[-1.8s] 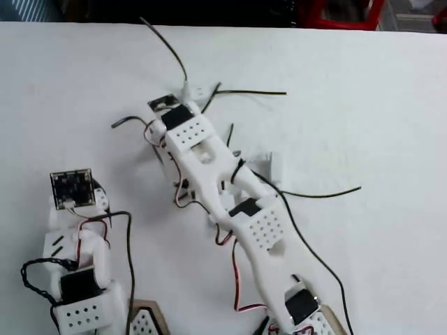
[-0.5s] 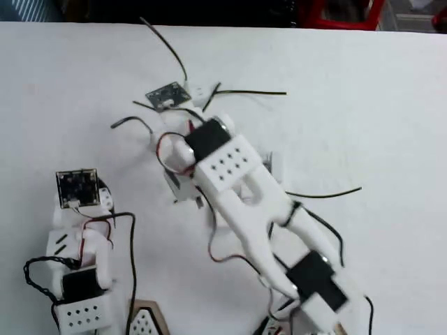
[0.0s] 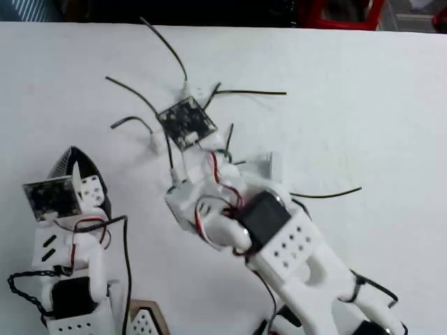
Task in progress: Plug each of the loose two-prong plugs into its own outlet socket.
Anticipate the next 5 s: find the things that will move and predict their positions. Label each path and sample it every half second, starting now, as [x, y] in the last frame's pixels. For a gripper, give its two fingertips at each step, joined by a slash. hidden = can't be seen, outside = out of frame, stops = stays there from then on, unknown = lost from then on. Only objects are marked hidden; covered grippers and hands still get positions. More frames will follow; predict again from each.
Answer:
white two-prong plug with black wire: [177, 181] [179, 193] [179, 200] [176, 207] hidden hidden [312, 128] [327, 129] stops
white outlet socket with wire: [224, 209] [224, 209] [224, 209] [224, 209] [224, 209] [224, 209] [224, 209] [224, 209] [224, 209] [207, 206] [197, 204]
left gripper: [71, 147]/[75, 147] [117, 142]/[122, 143] [154, 153]/[159, 154] [160, 159]/[165, 161] [172, 176]/[177, 178] [187, 193]/[191, 195] [195, 200]/[198, 202] [235, 211]/[240, 215] [228, 207]/[243, 221] [175, 178]/[187, 189] [152, 167]/[163, 178]
right gripper: [174, 187]/[182, 181] [173, 197]/[182, 188] [172, 202]/[181, 193] [168, 208]/[177, 199] [169, 213]/[178, 204] [219, 178]/[227, 173] [299, 120]/[305, 119] [315, 121]/[321, 119] stops

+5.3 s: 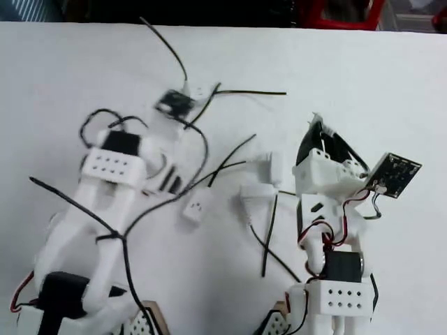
white two-prong plug with black wire: [327, 129] [327, 129] [327, 129] [327, 129] [327, 129] [327, 129] [324, 129] [321, 130] [318, 130] [304, 132] [288, 135]
white outlet socket with wire: [198, 204] hidden [159, 174] [154, 175] [148, 177] [143, 178] [149, 178] [159, 177] [168, 176] [176, 177] [184, 178]
white socket with inserted plug and wires: [167, 139] [167, 139] [166, 138] [163, 135] [159, 131] [155, 128] stops
left gripper: [166, 177]/[177, 189] [210, 204]/[221, 218] [164, 172]/[172, 193] [146, 158]/[154, 178] [134, 148]/[143, 167] [122, 137]/[133, 155] [132, 145]/[141, 164] [148, 156]/[154, 179] [163, 168]/[168, 193] [165, 171]/[169, 191] [164, 172]/[168, 185]
right gripper: [315, 121]/[321, 119] [315, 121]/[321, 119] [315, 121]/[321, 119] [315, 121]/[321, 119] [315, 121]/[321, 119] [315, 121]/[321, 119] [313, 121]/[319, 120] [310, 122]/[316, 121] [307, 123]/[313, 121] [293, 125]/[299, 124] [277, 128]/[283, 126]

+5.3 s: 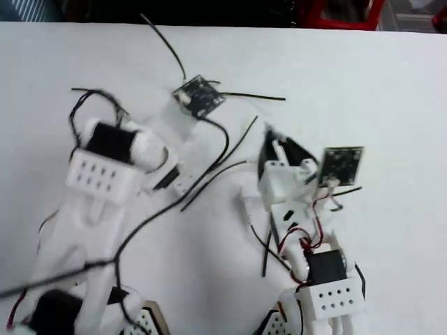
white two-prong plug with black wire: [278, 136] [243, 151] [207, 167] [186, 176] [185, 175] [185, 175] [184, 180] [183, 187] [182, 187] [179, 182] [177, 177]
white outlet socket with wire: [189, 179] [192, 179] [196, 178] [198, 178] [200, 178] [201, 178] [202, 178] [204, 179] [203, 178] [200, 175] [198, 172]
left gripper: [163, 172]/[168, 181] [137, 185]/[143, 191] [112, 198]/[118, 201] [96, 206]/[103, 207] stops
right gripper: [267, 130]/[274, 128] [234, 152]/[241, 148] [201, 175]/[209, 169] [181, 189]/[190, 181] [182, 189]/[191, 182] [183, 190]/[192, 182] [184, 194]/[193, 187] [185, 200]/[194, 192] [184, 201]/[194, 192] [180, 199]/[193, 188] [176, 198]/[191, 184]

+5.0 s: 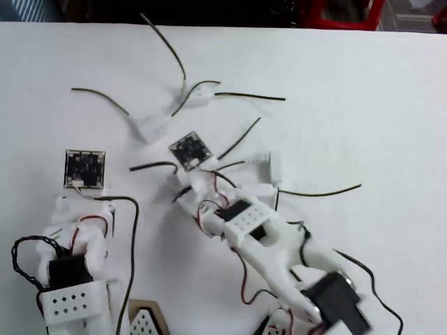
white outlet socket with wire: [198, 172] [194, 174] [190, 175] stops
left gripper: [98, 207]/[105, 207] [99, 206]/[106, 207] [100, 205]/[107, 206] [101, 205]/[108, 206] [110, 203]/[116, 205] [106, 199]/[113, 200] [111, 198]/[118, 198] [120, 197]/[126, 198] [126, 199]/[132, 200] [127, 211]/[132, 212] [127, 218]/[133, 219]
right gripper: [176, 198]/[191, 184] [192, 183]/[203, 174] [207, 169]/[215, 164] [218, 156]/[225, 152] [244, 169]/[251, 166] [256, 182]/[263, 180] [260, 198]/[267, 196] [263, 214]/[271, 213] [265, 228]/[273, 226] stops

